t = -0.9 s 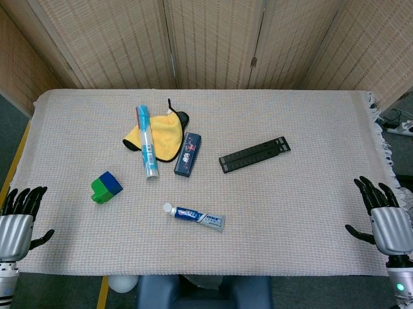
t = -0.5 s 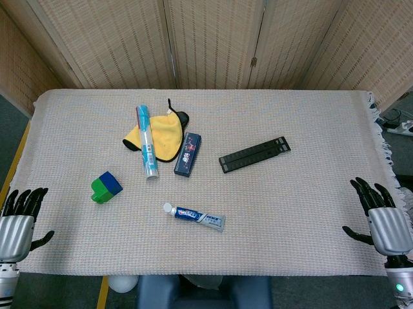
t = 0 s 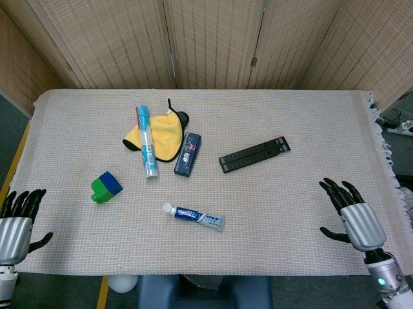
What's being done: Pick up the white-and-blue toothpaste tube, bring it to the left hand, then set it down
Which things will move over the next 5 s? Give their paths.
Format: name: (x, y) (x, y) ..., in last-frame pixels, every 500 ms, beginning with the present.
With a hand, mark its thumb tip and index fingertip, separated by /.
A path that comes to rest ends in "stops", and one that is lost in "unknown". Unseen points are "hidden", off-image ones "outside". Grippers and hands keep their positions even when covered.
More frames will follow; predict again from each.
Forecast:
white-and-blue toothpaste tube: (196, 216) (196, 216) (196, 216) (196, 216) (193, 216) (193, 216) (194, 216) (196, 216) (200, 210) (207, 194) (208, 191)
left robot hand: (52, 233)/(46, 190) (52, 235)/(46, 191) (51, 237)/(45, 192) (50, 238)/(43, 193) (50, 238)/(45, 194) (51, 238)/(45, 194) (49, 239)/(43, 195) (51, 237)/(45, 195) (71, 225)/(73, 188) (119, 210)/(138, 190) (149, 208)/(174, 193)
right robot hand: (320, 229)/(319, 182) (259, 233)/(242, 192) (219, 234)/(200, 196) (205, 230)/(185, 194) (207, 213)/(192, 177) (203, 225)/(184, 200) (198, 223)/(187, 210) (197, 222)/(188, 212) (200, 215)/(192, 204) (208, 199)/(202, 188) (209, 196)/(203, 185)

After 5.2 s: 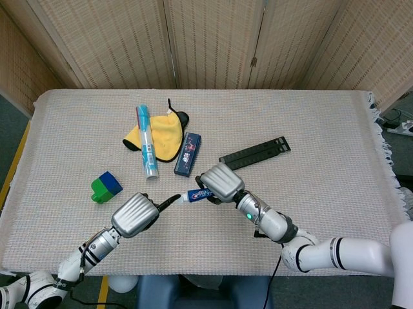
white-and-blue toothpaste tube: (206, 192) (205, 192) (203, 191) (202, 195) (193, 206) (177, 213) (168, 215) (169, 214) (178, 212) (202, 212) (203, 214)
left robot hand: (155, 210)/(180, 195) (155, 210)/(179, 195) (150, 209)/(171, 191) (145, 208)/(157, 178) (139, 203)/(142, 160) (146, 202)/(156, 159) (165, 205)/(173, 161) (169, 205)/(176, 160) (163, 204)/(169, 161) (143, 202)/(144, 161) (127, 196)/(119, 156)
right robot hand: (208, 198)/(201, 187) (206, 197)/(200, 186) (203, 197)/(198, 186) (202, 200)/(198, 189) (192, 211)/(190, 199) (175, 218)/(174, 204) (164, 220)/(164, 206) (165, 218)/(165, 205) (174, 217)/(173, 204) (201, 215)/(196, 203) (216, 202)/(199, 180)

